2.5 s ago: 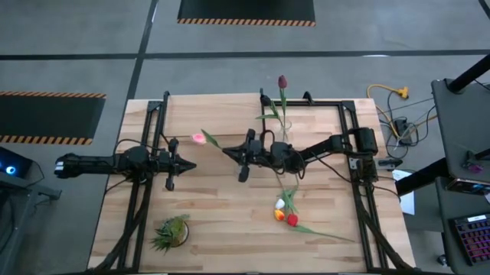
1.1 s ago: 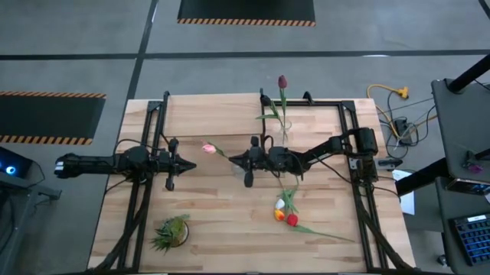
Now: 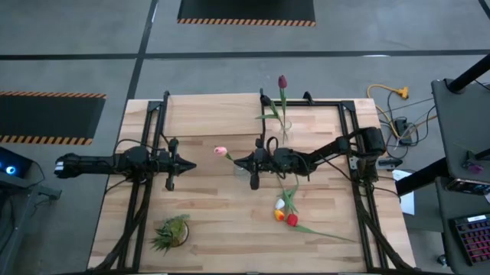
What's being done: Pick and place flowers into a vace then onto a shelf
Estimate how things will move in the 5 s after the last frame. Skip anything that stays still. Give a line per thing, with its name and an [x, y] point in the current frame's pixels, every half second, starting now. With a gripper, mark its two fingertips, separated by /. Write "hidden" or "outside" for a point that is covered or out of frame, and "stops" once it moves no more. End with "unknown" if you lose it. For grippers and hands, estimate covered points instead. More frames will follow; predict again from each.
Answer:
robot's right gripper: [234, 161]/[234, 161] [235, 164]/[236, 160] [240, 167]/[241, 158] [254, 163]/[255, 155] [254, 168]/[255, 159] [256, 174]/[256, 164] [259, 185]/[257, 175] [267, 196]/[265, 187] [268, 204]/[267, 195] [283, 233]/[283, 224] [288, 224]/[291, 216]

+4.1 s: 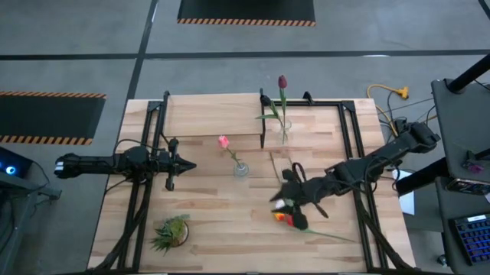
robot's right gripper: [272, 212]/[270, 203] [285, 233]/[286, 224] [285, 217]/[288, 209] [280, 208]/[283, 201] [281, 227]/[283, 218] [283, 228]/[285, 221] [282, 228]/[284, 221] [284, 227]/[286, 221] [286, 226]/[287, 222] [286, 224]/[286, 224] [283, 227]/[283, 227]

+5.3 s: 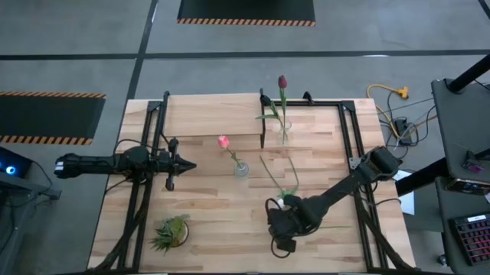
yellow tulip: hidden hidden [280, 189] [262, 169] [243, 150] [241, 152] [239, 154] [238, 156] [240, 157] stops
robot's right gripper: [281, 225]/[281, 225] [273, 204]/[273, 204] [271, 176]/[271, 176] [244, 160]/[244, 159] [234, 139]/[234, 139] [230, 142]/[230, 142] [228, 145]/[228, 145] [231, 152]/[231, 151] [235, 157]/[235, 157] [236, 158]/[236, 157] [239, 161]/[243, 153]

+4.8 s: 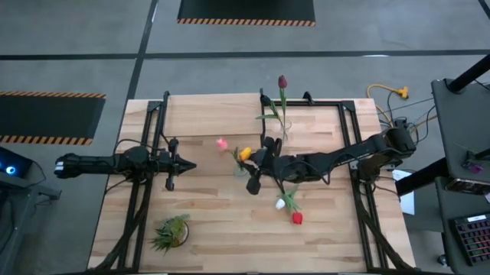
yellow tulip: [242, 160] [241, 161] [238, 164] [229, 171] stops
robot's right gripper: [238, 160]/[240, 156] [244, 163]/[249, 152] [255, 166]/[260, 155] [267, 179]/[270, 168] [275, 185]/[279, 174] [283, 181]/[289, 172] [279, 188]/[274, 179] [281, 183]/[272, 178] [277, 183]/[267, 179] [281, 183]/[272, 183] [277, 186]/[269, 186]

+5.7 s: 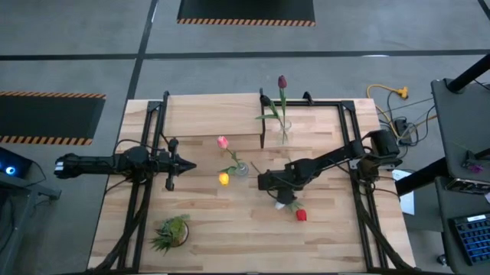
red tulip: [282, 194] [276, 197] [273, 199] [265, 194] [261, 181] [256, 170] [249, 163] [244, 160] [241, 155] stops
white tulip: [291, 188] [285, 192] [282, 192] stops
robot's right gripper: [276, 189]/[269, 188] [273, 189]/[273, 189] [272, 188]/[272, 188] [269, 183]/[269, 183] [259, 177]/[259, 177] [245, 167]/[245, 167] [239, 164]/[239, 164] [240, 163]/[240, 163] [239, 160]/[239, 160] [240, 163]/[240, 163] [242, 167]/[241, 161]

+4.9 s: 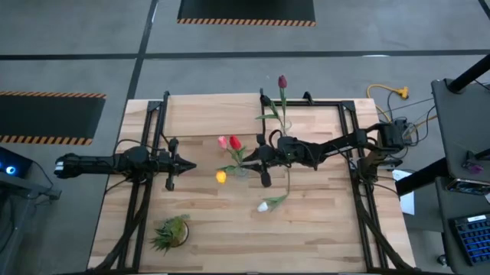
white tulip: [280, 195] [280, 195] [280, 195] [280, 195] [280, 194] [278, 186] [272, 159] [276, 139] [279, 119] [285, 120] [286, 118]
robot's right gripper: [241, 165]/[240, 161] [261, 177]/[258, 167] [282, 208]/[277, 200] [281, 206]/[277, 198] [279, 201]/[277, 198] [276, 195]/[276, 194] [269, 152]/[269, 152] [275, 119]/[275, 119] [275, 121]/[276, 121] [283, 122]/[283, 122] [283, 118]/[283, 118]

